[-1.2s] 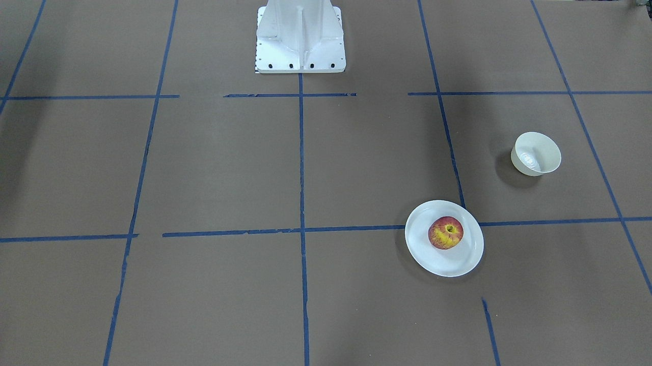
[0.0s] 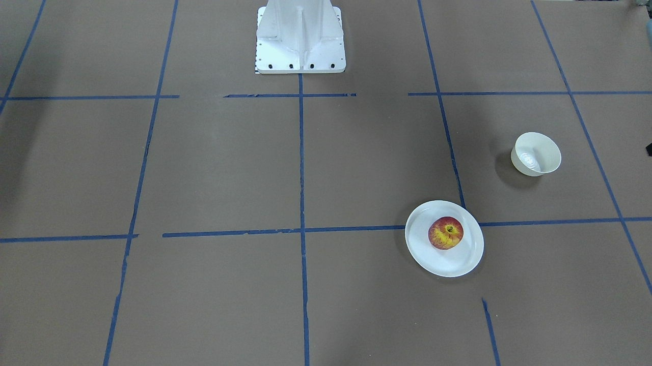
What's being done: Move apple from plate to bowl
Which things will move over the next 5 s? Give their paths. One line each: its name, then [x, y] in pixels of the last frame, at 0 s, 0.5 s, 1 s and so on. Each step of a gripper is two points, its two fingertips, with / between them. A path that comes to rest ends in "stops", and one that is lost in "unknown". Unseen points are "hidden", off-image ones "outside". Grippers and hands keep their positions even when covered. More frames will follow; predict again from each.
red-yellow apple: [445, 233] [445, 233] [445, 233] [445, 233] [445, 233] [445, 233] [481, 217] [525, 197] [536, 182] [543, 168] [549, 154]
robot's left gripper: outside/[644, 155] [537, 202]/[495, 195] [480, 225]/[440, 223] [471, 236]/[434, 240] [460, 236]/[425, 239] [457, 235]/[425, 238] [475, 237]/[447, 239] [530, 204]/[500, 202] [567, 163]/[539, 161] [569, 162]/[544, 162] [557, 158]/[533, 158]

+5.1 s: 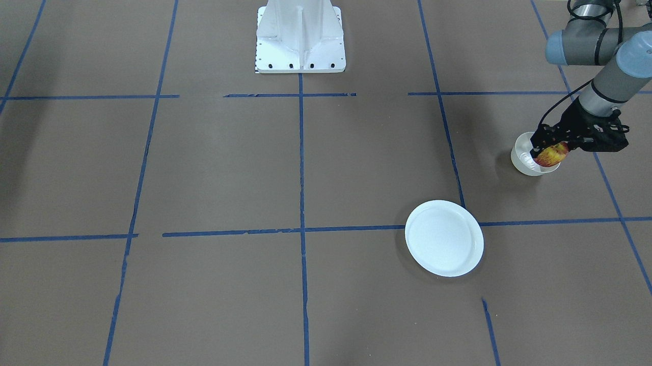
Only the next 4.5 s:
red-yellow apple: [550, 153] [543, 150] [537, 148] stops
robot's left gripper: [556, 157]/[532, 157] [549, 154]/[525, 153] [552, 153]/[521, 151] [551, 150]/[519, 148] [610, 145]/[574, 138] outside outside outside outside outside

